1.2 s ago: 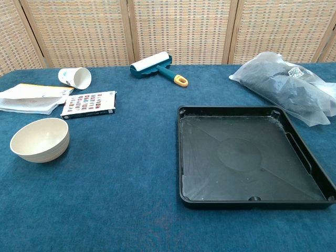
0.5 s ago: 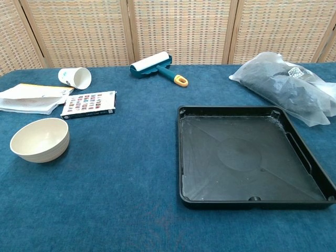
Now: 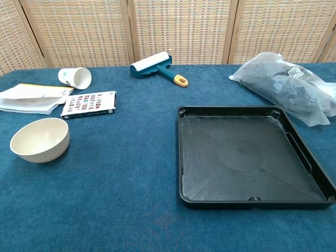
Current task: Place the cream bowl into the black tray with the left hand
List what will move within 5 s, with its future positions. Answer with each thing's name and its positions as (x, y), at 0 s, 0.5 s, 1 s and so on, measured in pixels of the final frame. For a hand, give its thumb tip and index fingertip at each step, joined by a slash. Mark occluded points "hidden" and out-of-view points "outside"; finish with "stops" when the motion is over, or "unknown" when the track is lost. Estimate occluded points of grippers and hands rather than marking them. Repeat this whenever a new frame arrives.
cream bowl: (40, 140) (40, 140) (40, 140) (40, 140) (41, 138) (43, 133) (57, 113) (129, 84) (204, 100) (250, 136) (246, 149)
five-fingered robot hand: outside outside (0, 153)/(4, 130) (10, 162)/(20, 142) (19, 158)/(25, 145) (25, 149)/(27, 142) (38, 128)/(41, 121) (105, 96)/(109, 90) (177, 108)/(182, 103) (222, 143)/(230, 138) (208, 165)/(238, 147)

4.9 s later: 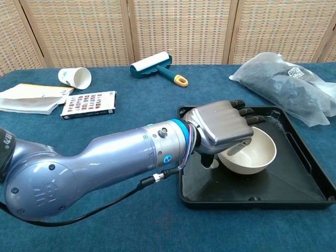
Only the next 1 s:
five-fingered robot hand: (216, 164)/(230, 154) (189, 138)/(234, 92) (91, 112)/(121, 41)

